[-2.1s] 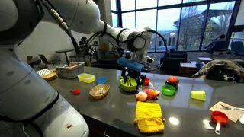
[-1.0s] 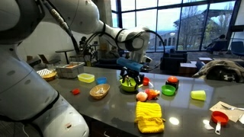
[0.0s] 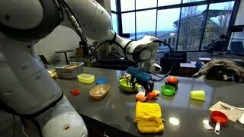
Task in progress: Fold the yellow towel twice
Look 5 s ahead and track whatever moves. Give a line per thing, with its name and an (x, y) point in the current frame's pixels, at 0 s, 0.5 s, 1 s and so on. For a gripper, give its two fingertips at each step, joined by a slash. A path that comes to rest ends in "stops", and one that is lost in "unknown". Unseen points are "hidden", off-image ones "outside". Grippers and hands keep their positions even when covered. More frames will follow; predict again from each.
gripper: (145, 96)/(134, 90) (154, 98)/(142, 92) (153, 107)/(142, 99) (152, 117)/(142, 107) (156, 119)/(145, 110) (158, 122)/(148, 112) (167, 124)/(156, 113) (168, 130)/(158, 119) (166, 132)/(159, 124) (161, 129)/(161, 128) (156, 118)/(155, 117)

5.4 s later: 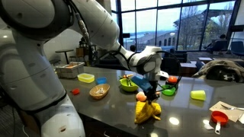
yellow knitted towel: (147, 112) (142, 107) (140, 105) (140, 106) (140, 106) (142, 107) stops
gripper: (151, 105)/(150, 104) (140, 96)/(139, 96) (131, 95)/(130, 94) (132, 98)/(132, 98) (136, 98)/(136, 97) (142, 102)/(142, 101) (145, 102)/(144, 102) (146, 103)/(143, 101) (147, 104)/(143, 101) (152, 104)/(143, 99) (151, 100)/(142, 95)

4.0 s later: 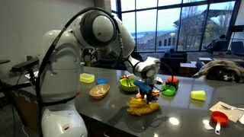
gripper: (147, 104)/(143, 101) (152, 104)/(143, 99) (151, 100)/(142, 95) (146, 103)/(137, 98) (145, 104)/(136, 99) (151, 109)/(142, 103) (153, 103)/(144, 97) (159, 103)/(150, 97) (161, 109)/(151, 102) (159, 109)/(154, 105) (157, 106)/(157, 106)

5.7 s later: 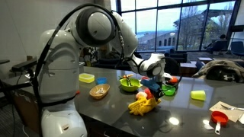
yellow knitted towel: (144, 106) (142, 105) (139, 104) (136, 104) (136, 107) (135, 108) (134, 107) stops
gripper: (156, 101)/(156, 101) (153, 98)/(153, 97) (144, 94)/(143, 94) (135, 93)/(134, 93) (135, 103)/(134, 102) (134, 105)/(133, 104) (129, 103)/(129, 103) (126, 103)/(126, 103) (125, 107)/(125, 106) stops

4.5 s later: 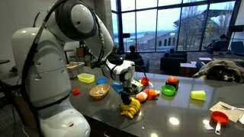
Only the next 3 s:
gripper: (125, 108)/(124, 106) (126, 107)/(124, 105) (128, 105)/(123, 100) (128, 103)/(123, 97) (128, 100)/(123, 94) (128, 97)/(123, 92) (139, 93)/(135, 87)

